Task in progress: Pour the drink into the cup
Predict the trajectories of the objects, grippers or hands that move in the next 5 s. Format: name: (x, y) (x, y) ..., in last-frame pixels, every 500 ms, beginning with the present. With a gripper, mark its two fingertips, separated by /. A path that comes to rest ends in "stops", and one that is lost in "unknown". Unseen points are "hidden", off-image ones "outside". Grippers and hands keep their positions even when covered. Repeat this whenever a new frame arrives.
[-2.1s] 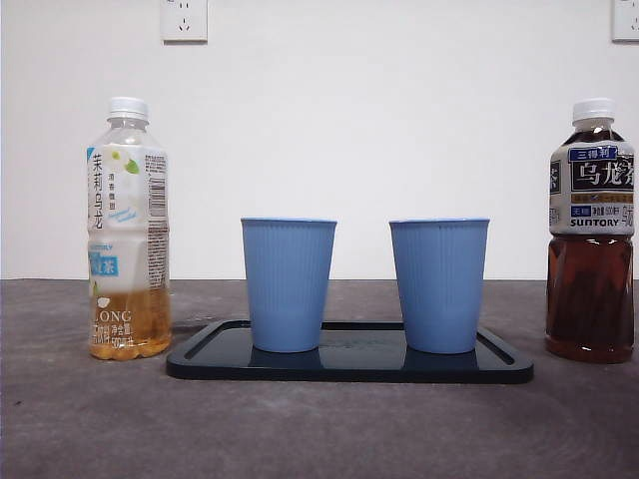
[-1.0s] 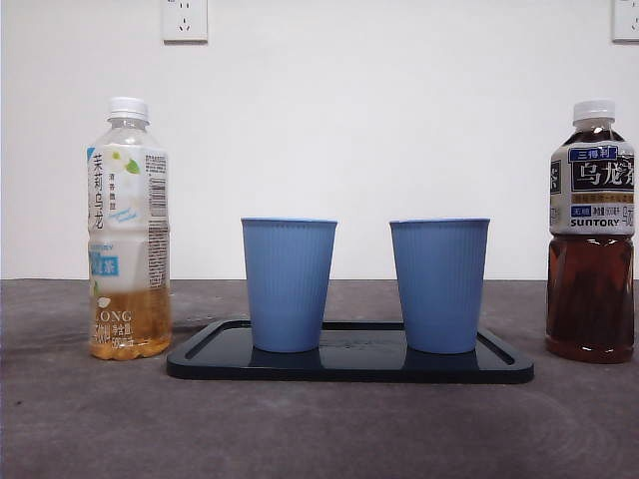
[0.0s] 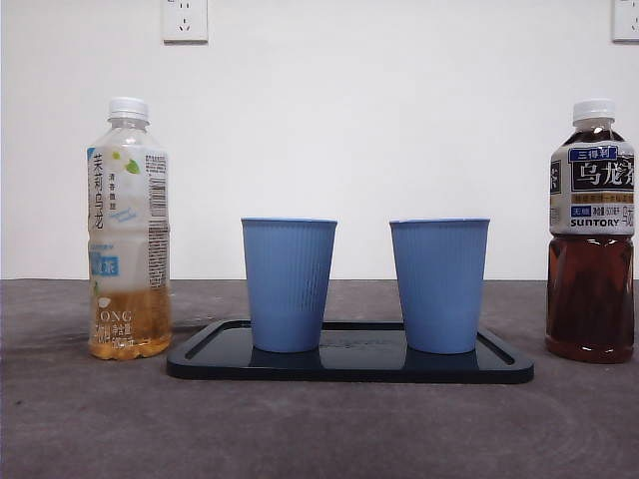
dark oolong tea bottle: (591, 235) (591, 235) (591, 235) (591, 235) (591, 235) (591, 235) (595, 235) (596, 219) (594, 181) (596, 155) (585, 144)
left gripper: outside outside outside (80, 0)/(22, 19) (90, 0)/(30, 34) (95, 0)/(35, 29) stops
right gripper: outside outside outside (596, 66)/(637, 105) (557, 184)/(637, 208) (538, 203)/(618, 224) (545, 210)/(603, 221) (547, 198)/(600, 205) (542, 173)/(596, 171) (556, 183)/(590, 156) (572, 190)/(578, 157)

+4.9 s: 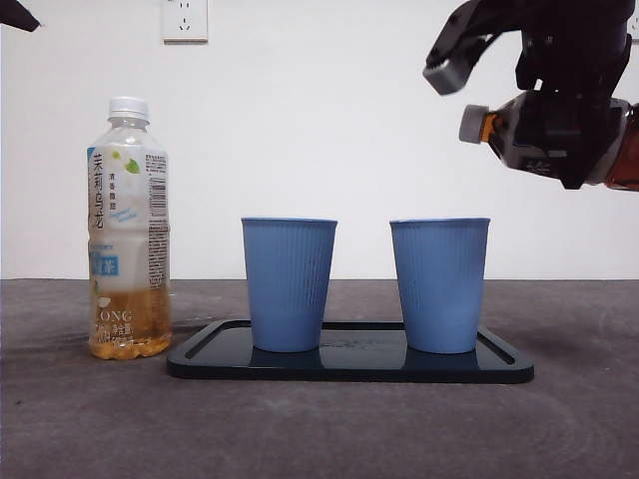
dark oolong tea bottle: (586, 142) (582, 155) (566, 159) (570, 150) (599, 132) (592, 187) (583, 215) (570, 230) stops
left gripper: (96, 0)/(37, 27) (107, 0)/(48, 25) (114, 0)/(54, 23) (113, 0)/(53, 25) (106, 0)/(45, 31) (106, 0)/(45, 31) (106, 0)/(45, 31) (106, 0)/(45, 31) (106, 0)/(45, 31) (105, 5)/(43, 39) (106, 59)/(38, 112)
right gripper: (571, 188)/(578, 155) (577, 201)/(576, 168) (565, 204)/(561, 173) (559, 189)/(565, 160) (557, 141)/(597, 128) (545, 170)/(599, 177) (536, 195)/(588, 202) (524, 208)/(576, 215) (522, 211)/(577, 219) (511, 196)/(593, 206) (539, 157)/(626, 175)

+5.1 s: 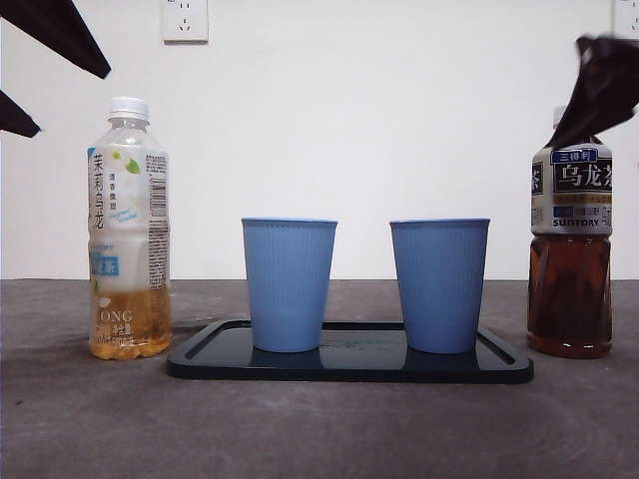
white-labelled jasmine tea bottle: (129, 234) (129, 234) (129, 234) (129, 233) (129, 233) (116, 203) (92, 168) (120, 167) (133, 176) (124, 167) (123, 151)
left gripper: (107, 74)/(36, 133) (98, 136)/(15, 170) (144, 187)/(65, 212) (159, 203)/(91, 220) (165, 208)/(110, 219) (166, 179)/(102, 179) (138, 174)/(95, 146) (162, 190)/(139, 156) (170, 210)/(161, 180) (153, 204)/(151, 178) (158, 183)/(144, 151)
right gripper: (547, 146)/(636, 166) (616, 27)/(637, 55) outside outside outside outside outside outside outside outside outside

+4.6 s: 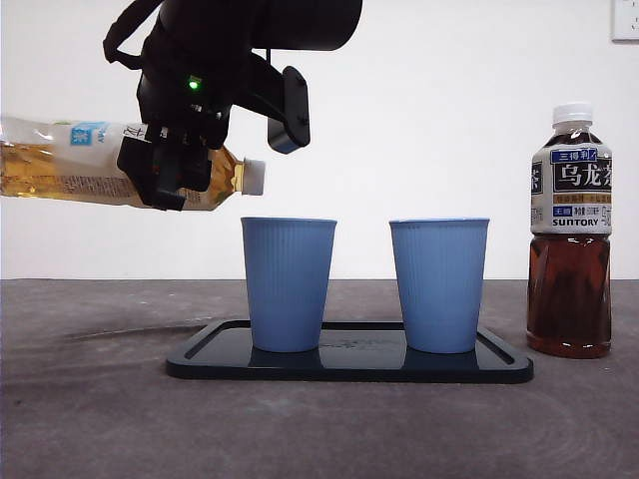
white-labelled jasmine tea bottle: (122, 166) (123, 147) (118, 122) (101, 110) (127, 206) (142, 230) (137, 232) (132, 234) stops
left gripper: (150, 204)/(148, 178) (161, 177)/(143, 143) (165, 139)/(126, 103) (149, 99)/(84, 88) (167, 189)/(109, 187) (180, 211)/(123, 212) (179, 198)/(109, 200) (135, 100)/(56, 118) (82, 2)/(8, 36) outside outside

